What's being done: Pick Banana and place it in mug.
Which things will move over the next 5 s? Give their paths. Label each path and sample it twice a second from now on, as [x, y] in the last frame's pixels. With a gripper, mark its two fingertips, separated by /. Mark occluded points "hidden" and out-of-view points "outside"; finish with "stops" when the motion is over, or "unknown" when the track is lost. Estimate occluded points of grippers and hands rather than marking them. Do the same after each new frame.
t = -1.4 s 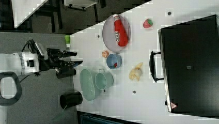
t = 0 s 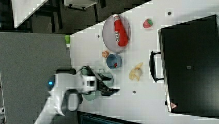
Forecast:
peeled toy banana: [136, 72] [136, 72] [136, 72] [133, 72] [125, 72] [118, 72] [107, 76] [91, 82] [80, 87] [88, 84] [96, 82]
black robot gripper: [119, 90]/[112, 79] [129, 81]/[119, 75] [139, 79]/[129, 76] [141, 78]/[131, 76] [131, 77]/[122, 76] [122, 77]/[114, 75] [109, 80]/[102, 78] [93, 86]/[87, 84] [81, 91]/[75, 89] [86, 90]/[79, 86] [90, 89]/[83, 84]

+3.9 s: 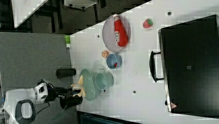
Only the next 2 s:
peeled toy banana: [79, 87] [87, 85] [95, 82] [102, 80] [102, 80]
black robot gripper: [80, 91]/[74, 89] [85, 90]/[78, 87] [89, 89]/[82, 84] [92, 88]/[84, 81] [79, 83]/[72, 75]

